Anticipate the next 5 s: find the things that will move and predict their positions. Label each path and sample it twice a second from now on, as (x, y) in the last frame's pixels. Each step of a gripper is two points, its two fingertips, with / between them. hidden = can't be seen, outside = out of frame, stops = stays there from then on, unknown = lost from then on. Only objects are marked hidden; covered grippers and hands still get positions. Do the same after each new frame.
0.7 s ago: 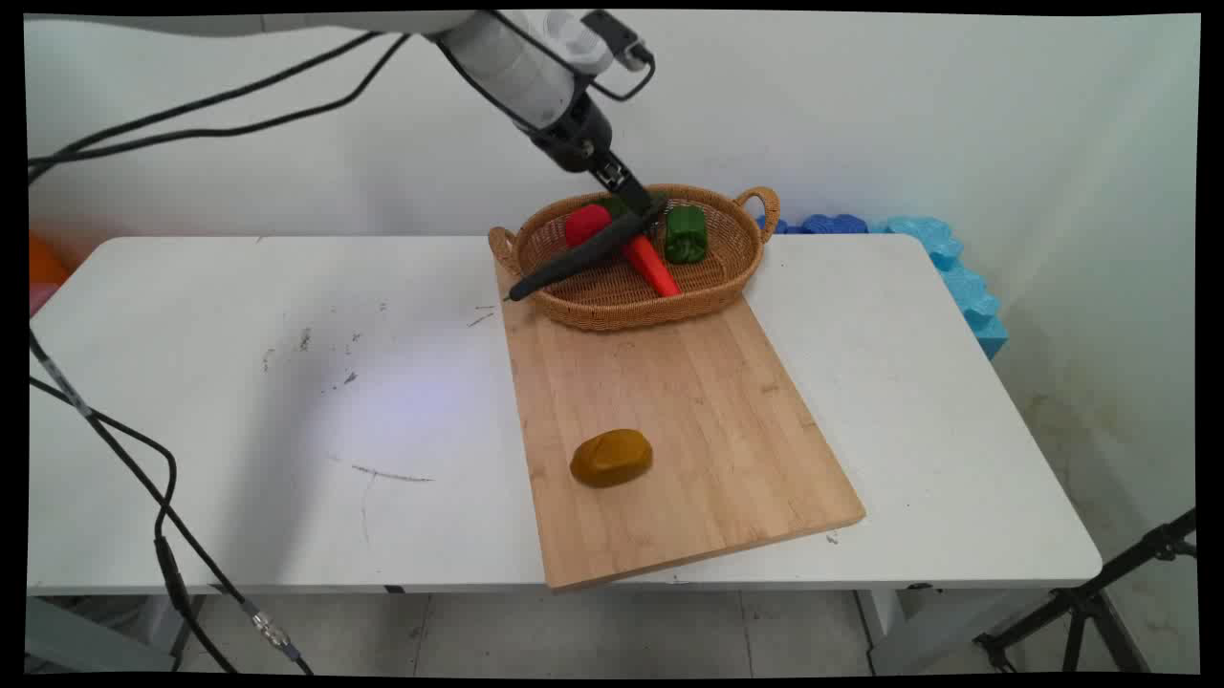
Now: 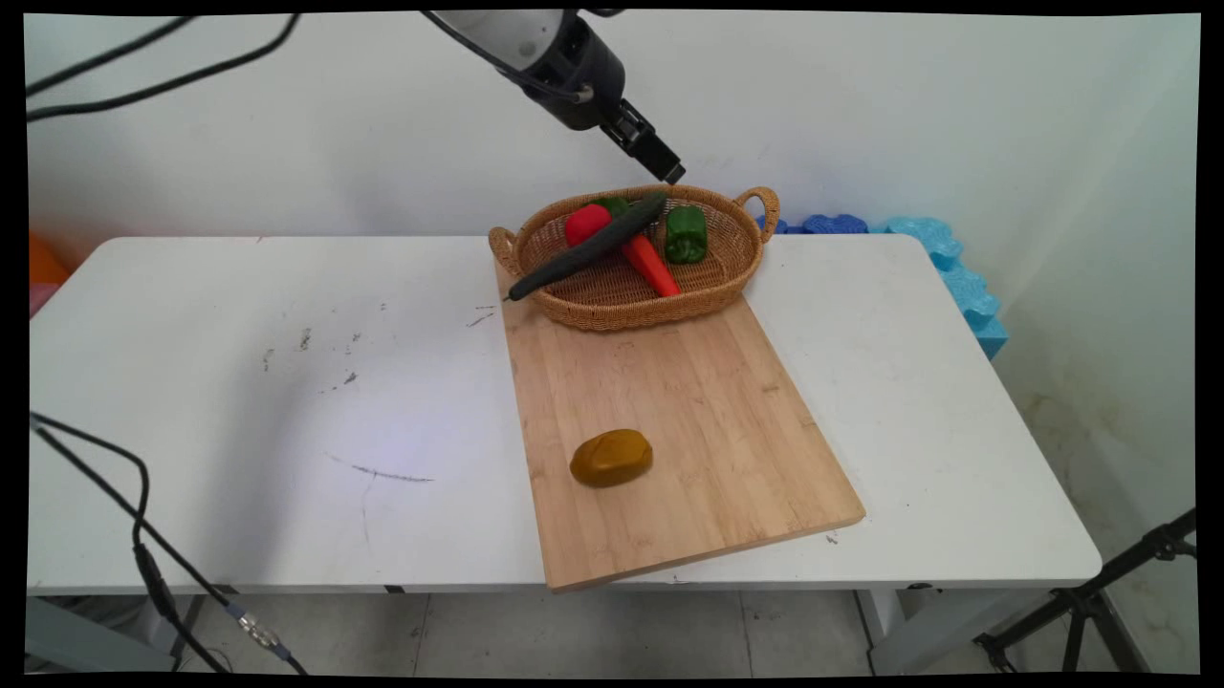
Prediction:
yellow-brown potato: (612, 457) (612, 457) (612, 457) (612, 457) (612, 457) (612, 454) (608, 420) (626, 330) (640, 243) (631, 187) (627, 194)
black robot gripper: (677, 182)/(673, 162) (648, 284)/(639, 243) (620, 386)/(605, 324) (612, 457)/(601, 386) (611, 478)/(605, 414) (619, 468)/(610, 430) (618, 436)/(606, 398) (633, 344)/(623, 309) (646, 254)/(636, 225) (639, 196)/(632, 176) (638, 204)/(633, 184)

